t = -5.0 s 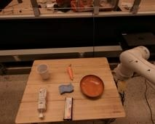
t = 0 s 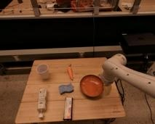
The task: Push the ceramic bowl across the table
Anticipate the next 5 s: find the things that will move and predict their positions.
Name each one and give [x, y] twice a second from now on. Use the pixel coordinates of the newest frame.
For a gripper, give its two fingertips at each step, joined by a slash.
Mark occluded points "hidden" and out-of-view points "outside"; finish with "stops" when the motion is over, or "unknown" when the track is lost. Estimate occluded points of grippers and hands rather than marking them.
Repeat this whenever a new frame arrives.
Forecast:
robot's right gripper: [105, 92]/[98, 77] [103, 93]/[96, 77] [101, 93]/[94, 77] [100, 93]/[92, 78] [100, 93]/[92, 78] [99, 92]/[91, 78] [99, 92]/[90, 78] [98, 92]/[90, 79] stops

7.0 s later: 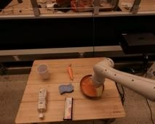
robot's right gripper: [97, 94]/[89, 80] [97, 94]/[89, 80] [97, 94]/[89, 80] [100, 92]/[96, 84] [104, 96]/[103, 95] [102, 106]/[102, 105] [99, 104]/[99, 102] [98, 103]/[98, 102] [97, 101]/[96, 100] [96, 99]/[95, 98] [95, 97]/[94, 96]

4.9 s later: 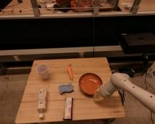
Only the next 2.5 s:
orange ceramic bowl: [91, 84] [90, 83] [89, 81] [88, 79] [87, 78] [86, 76]
robot's right gripper: [95, 98]/[95, 97] [94, 96]/[93, 95] [92, 94]/[92, 93] [90, 93]/[90, 92] [89, 91]/[89, 90] [86, 89]/[86, 88]

